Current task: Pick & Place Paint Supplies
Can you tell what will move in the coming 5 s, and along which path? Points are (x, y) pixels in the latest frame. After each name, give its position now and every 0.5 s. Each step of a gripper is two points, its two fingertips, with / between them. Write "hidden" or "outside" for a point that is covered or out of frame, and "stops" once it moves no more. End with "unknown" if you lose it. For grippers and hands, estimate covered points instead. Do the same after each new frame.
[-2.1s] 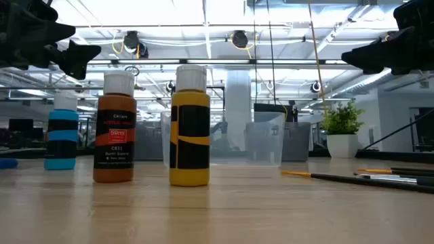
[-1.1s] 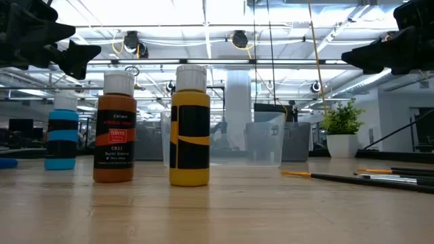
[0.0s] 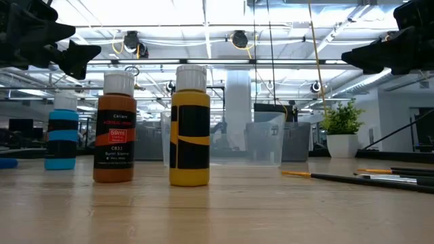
robot's left gripper: (100, 49)/(73, 31) (100, 49)/(73, 31) (100, 49)/(73, 31) (100, 49)/(73, 31) (100, 48)/(73, 30) (96, 42)/(70, 8) (76, 53)/(57, 22) (14, 109)/outside (4, 145)/outside (6, 160)/outside outside

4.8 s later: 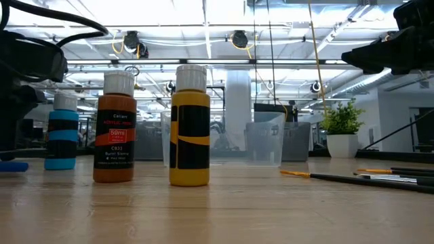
yellow-handled scissors: hidden hidden hidden hidden hidden (133, 37) (196, 81) (212, 106) (212, 122) (209, 142) (207, 158)
robot's left gripper: (4, 160)/outside outside outside outside outside outside (245, 54)/(244, 54) (251, 74)/(250, 74) (250, 75)/(249, 75) (203, 41)/(201, 37) (108, 56)/(103, 49)

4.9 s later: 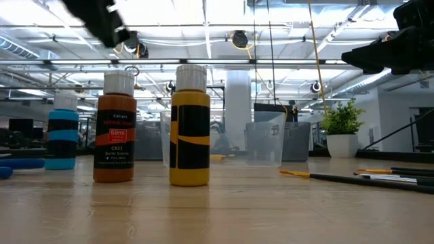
blue paint bottle: (62, 133) (62, 133) (62, 133) (62, 133) (65, 133) (85, 113) (125, 79) (156, 107) (168, 127) (157, 131) hidden
robot's left gripper: (111, 49)/(105, 41) (102, 73)/(100, 66) (92, 94)/(80, 79) (73, 109)/(56, 103) (70, 113)/(59, 110) (76, 108)/(68, 105) (128, 52)/(127, 48) (155, 82)/(157, 80) (166, 116)/(169, 115) (164, 115)/(167, 114) (177, 115)/(181, 114)

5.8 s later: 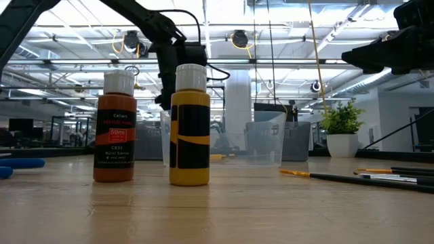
robot's left gripper: (178, 125)/(186, 123) (176, 83)/(183, 76) (156, 25)/(150, 8) (144, 28)/(136, 9) (147, 21)/(142, 4) (150, 35)/(145, 20) (158, 60)/(155, 44) (163, 68)/(161, 54) (163, 69)/(161, 54) (163, 69)/(161, 54) (169, 53)/(169, 34)
robot's right gripper: (353, 68)/(345, 70) (353, 68)/(345, 70) (353, 68)/(345, 70) (352, 65)/(344, 62) outside outside (429, 40)/(370, 68) outside outside outside/(432, 145) outside/(410, 103)

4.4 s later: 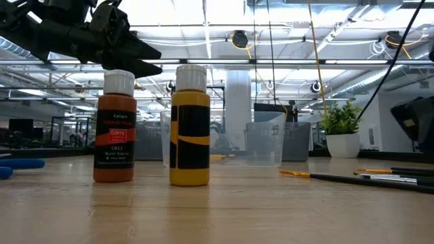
red paint bottle: hidden (433, 112) (373, 99) (312, 87) (263, 77) (263, 77) (263, 77) (262, 76) (256, 74) (228, 68) (202, 69)
robot's left gripper: (163, 69)/(161, 54) (165, 63)/(164, 45) (202, 36)/(205, 20) (247, 46)/(254, 34) (261, 53)/(268, 42) (261, 53)/(268, 39) (262, 50)/(265, 44) (258, 56)/(263, 46) (264, 56)/(268, 49) (247, 40)/(250, 35) (188, 56)/(193, 54)
robot's right gripper: outside/(433, 145) outside (288, 63)/(282, 67) (253, 82)/(252, 84) (253, 81)/(253, 83) (253, 81)/(252, 83) (254, 81)/(253, 83) (252, 79)/(251, 82) (252, 79)/(251, 81) (250, 67)/(250, 74) (271, 43)/(269, 57)

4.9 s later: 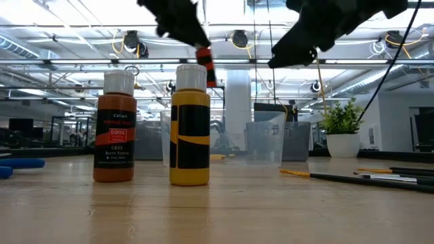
red paint bottle: (205, 64) (187, 91) (168, 117) (159, 134) (159, 137) stops
robot's left gripper: (203, 48)/(207, 46) (165, 87)/(171, 86) (163, 109)/(170, 108) (160, 123)/(167, 122) (160, 125)/(167, 124) (156, 126)/(169, 125) (168, 99)/(180, 94) (197, 53)/(203, 44) (202, 45)/(207, 35) stops
robot's right gripper: (270, 47)/(268, 59) (269, 42)/(268, 55) (269, 42)/(268, 55) (269, 41)/(267, 54) (269, 41)/(267, 54) (270, 43)/(268, 56) (271, 45)/(269, 58) (284, 75)/(282, 87) (398, 127)/(385, 133) outside/(425, 171) outside

